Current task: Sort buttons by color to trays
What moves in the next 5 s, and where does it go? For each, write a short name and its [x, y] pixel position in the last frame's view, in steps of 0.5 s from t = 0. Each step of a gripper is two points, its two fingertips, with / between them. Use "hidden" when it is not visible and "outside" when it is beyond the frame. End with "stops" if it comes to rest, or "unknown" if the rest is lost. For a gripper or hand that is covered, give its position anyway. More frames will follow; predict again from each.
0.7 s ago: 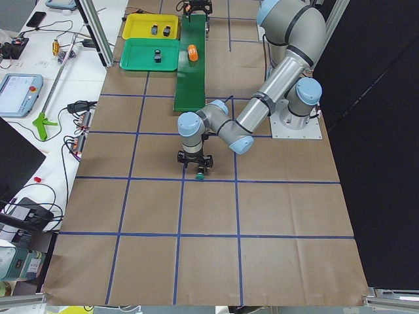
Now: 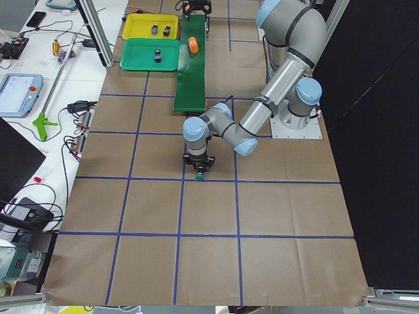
green push button: [200, 174] [195, 149] [191, 124] [188, 105] [188, 98] [188, 91] [189, 84] [189, 76] [189, 70] [190, 65] [190, 58]
orange cylinder: [193, 44] [193, 39] [194, 33] [194, 29] hidden hidden hidden hidden hidden hidden hidden
robot's left gripper: [196, 167]/[205, 168] [193, 151]/[199, 152] [186, 121]/[193, 121] [186, 100]/[192, 99] [186, 94]/[193, 94] [184, 85]/[200, 80] [191, 73]/[203, 62] [194, 64]/[199, 51] [200, 58]/[202, 44] stops
robot's right gripper: [206, 23]/[190, 23] [206, 23]/[190, 23] [205, 22]/[189, 22] [205, 22]/[190, 22] [205, 22]/[189, 22] [205, 23]/[189, 23] [206, 26]/[190, 25] [204, 28]/[189, 27] [199, 35]/[184, 33] [194, 48]/[179, 45] [195, 56]/[180, 54]

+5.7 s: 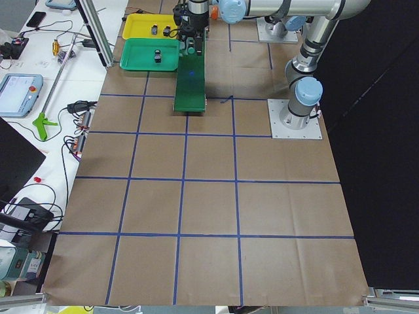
green push button: [191, 48] [179, 41] [166, 34] [155, 40] [146, 51] stops
robot's right gripper: [197, 49]/[186, 48] [191, 40]/[186, 39] [176, 31]/[171, 30] [153, 38]/[148, 37] [151, 45]/[143, 43] [162, 30]/[147, 28] [178, 15]/[165, 11] outside outside outside outside

